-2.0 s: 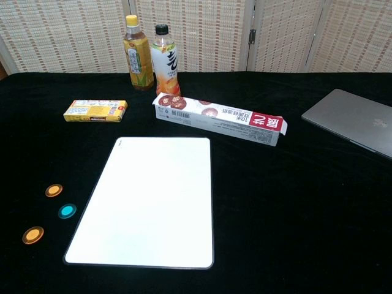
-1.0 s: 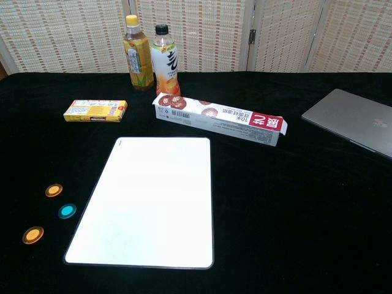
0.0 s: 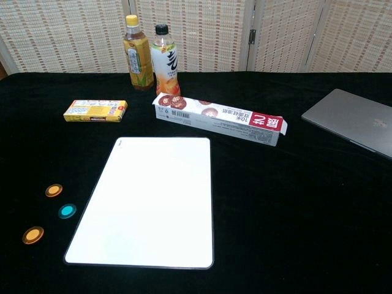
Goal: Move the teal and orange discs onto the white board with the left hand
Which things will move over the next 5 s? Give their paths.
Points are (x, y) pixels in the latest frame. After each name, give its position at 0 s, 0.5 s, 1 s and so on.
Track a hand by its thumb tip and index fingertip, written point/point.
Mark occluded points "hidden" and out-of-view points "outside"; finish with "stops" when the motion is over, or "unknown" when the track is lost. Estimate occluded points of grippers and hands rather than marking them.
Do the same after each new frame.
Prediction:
teal disc: hidden hidden hidden (22, 179) (92, 163) (128, 166) (137, 171) stops
left robot hand: outside outside outside (17, 187)/(29, 173) (87, 171)/(100, 157) (118, 171)/(134, 154) (107, 182)/(129, 159) (76, 206)/(96, 186) (62, 217)/(81, 199) (63, 219)/(79, 202) (62, 215)/(76, 199)

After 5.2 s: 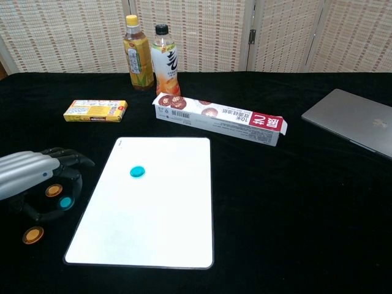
teal disc: (66, 203) (103, 167) (114, 165) (118, 167) stops
orange disc: (54, 190) (54, 190) (54, 190) (54, 190) (54, 190) (54, 190) (54, 190) (54, 190) (54, 191) (63, 183) (105, 183)
left robot hand: (62, 213)/(75, 196) (100, 176)/(113, 163) (112, 174)/(123, 162) (116, 176)/(126, 164) (103, 172)/(115, 158) (78, 165)/(94, 147) (50, 195)/(67, 175) (48, 200)/(64, 181) (50, 199)/(61, 185) (59, 192)/(71, 177) (100, 192)/(114, 178)

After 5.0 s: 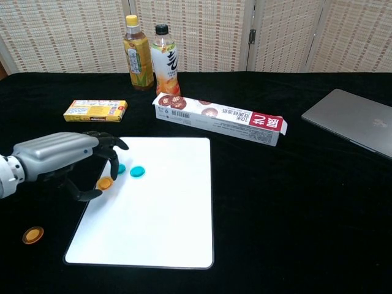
orange disc: (105, 183) (108, 188) stops
orange disc: (33, 235) (33, 235) (33, 235) (33, 235) (33, 235) (33, 235) (33, 235) (33, 233) (42, 221) (92, 184) (132, 184)
left robot hand: (100, 192)/(114, 178) (104, 197)/(116, 183) (102, 197)/(124, 171) (58, 194)/(77, 171) (17, 232)/(42, 207) (19, 246)/(44, 220) (24, 248)/(46, 226) (27, 245)/(45, 225) (37, 233)/(54, 213) (88, 195)/(104, 178) (127, 194)/(141, 179)

